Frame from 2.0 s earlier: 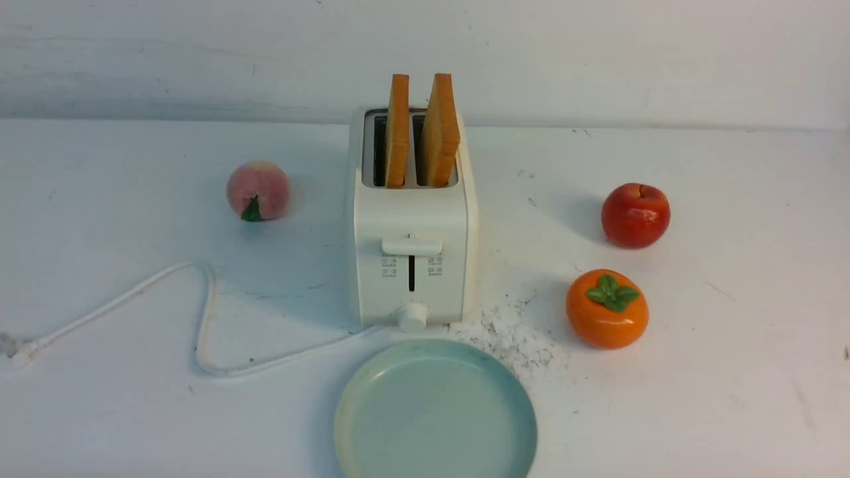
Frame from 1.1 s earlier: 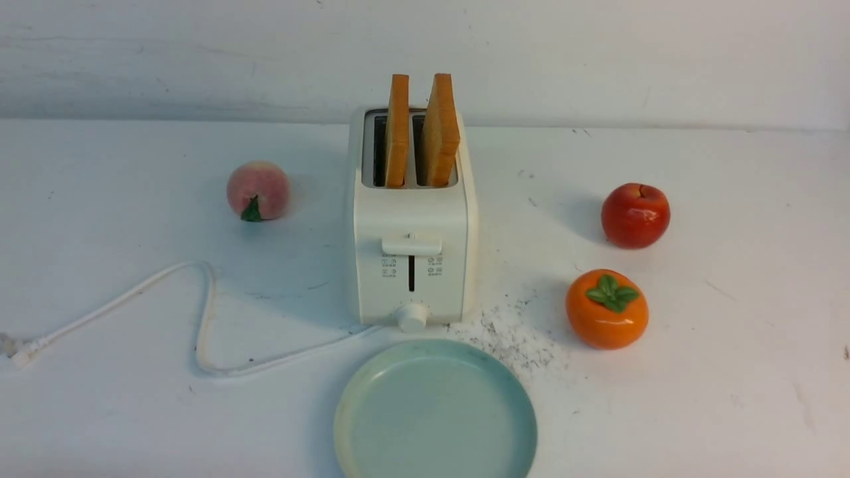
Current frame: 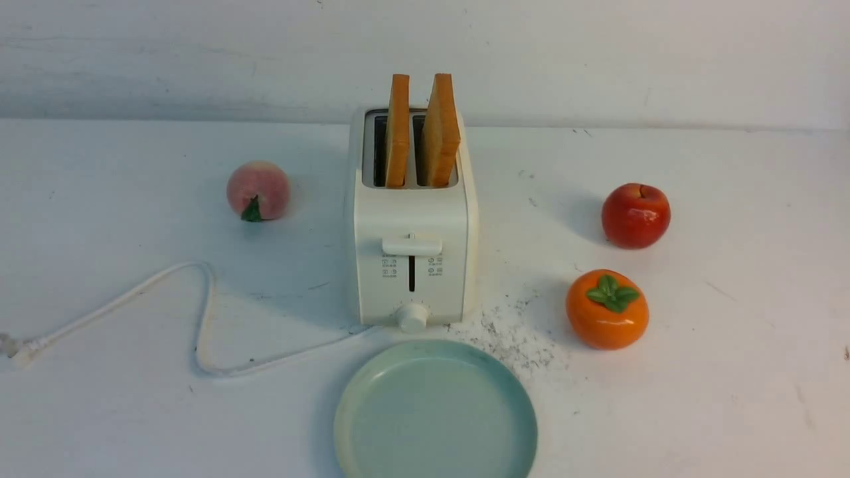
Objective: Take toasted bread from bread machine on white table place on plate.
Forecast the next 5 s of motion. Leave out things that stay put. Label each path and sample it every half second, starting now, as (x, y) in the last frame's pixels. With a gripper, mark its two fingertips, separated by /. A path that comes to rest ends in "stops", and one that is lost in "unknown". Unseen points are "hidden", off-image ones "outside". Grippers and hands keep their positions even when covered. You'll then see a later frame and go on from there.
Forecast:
toasted bread slice: (397, 134) (397, 134) (397, 134) (397, 134) (394, 130) (382, 116) (348, 127) (436, 404) (450, 422) (436, 417) (421, 411)
robot's left gripper: outside (109, 311)/(109, 311) (288, 223)/(288, 223) (390, 116)/(391, 116) (379, 142)/(432, 143) (380, 104)/(389, 105) (300, 85)/(312, 86) (398, 408)/(405, 411) (421, 402)/(427, 406) (407, 393)/(413, 397) (386, 384)/(406, 400)
robot's right gripper: outside outside outside (797, 439)/(797, 439) (790, 441)/(791, 441) (789, 436)/(791, 436) (790, 422)/(793, 422) (789, 418)/(793, 418) stops

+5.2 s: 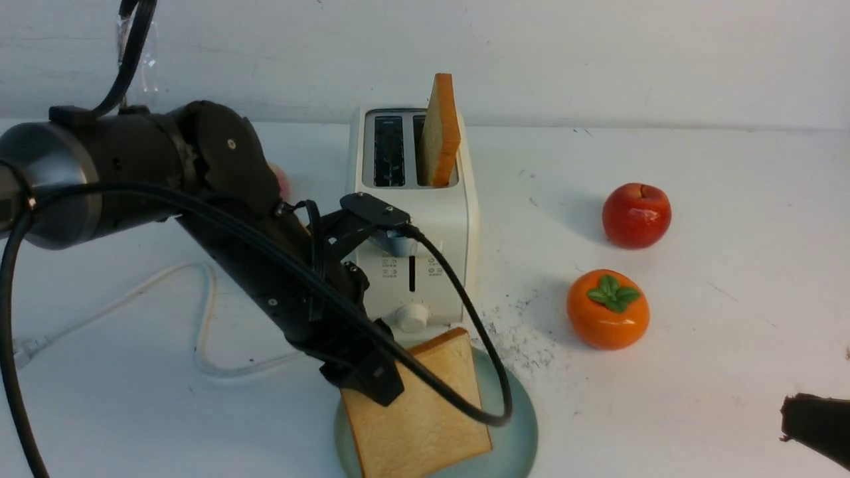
toasted bread slice: (441, 134) (441, 134) (441, 134) (443, 125) (454, 77) (464, 88) (460, 306) (407, 400) (414, 400) (426, 402) (433, 405)
robot's left gripper: (369, 373)/(396, 399) (327, 252)/(358, 273) (246, 254)/(246, 254) (61, 357)/(61, 357) outside outside outside outside outside outside outside
robot's right gripper: (786, 417)/(793, 417) (783, 393)/(791, 393) (622, 241)/(629, 239) (446, 117)/(484, 116) (430, 139)/(450, 139) (512, 33)/(522, 29) (496, 307)/(501, 301) (436, 372)/(441, 368) (437, 374)/(448, 365) (466, 356)/(491, 333) (629, 186)/(647, 179)

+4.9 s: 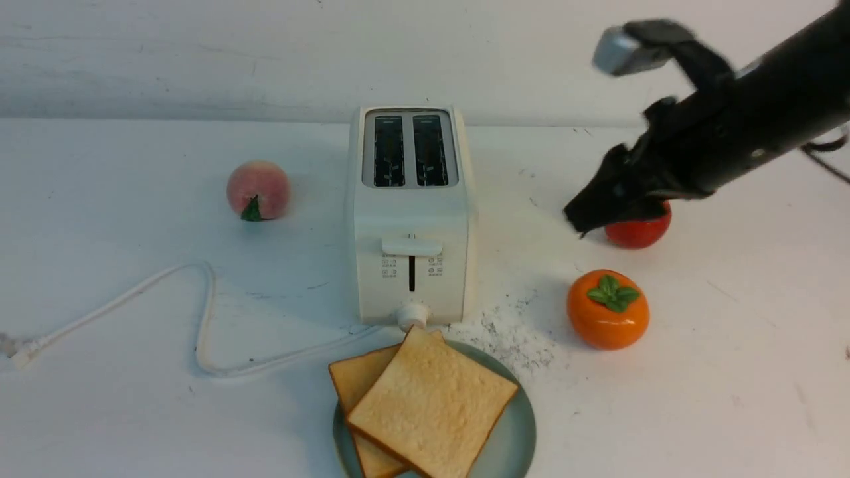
robot's left gripper: outside outside outside (18, 279)/(18, 279) (85, 352)/(85, 352) (71, 352)/(71, 352) outside outside stops
robot's right gripper: (573, 220)/(598, 206) outside outside outside outside outside outside outside outside outside outside

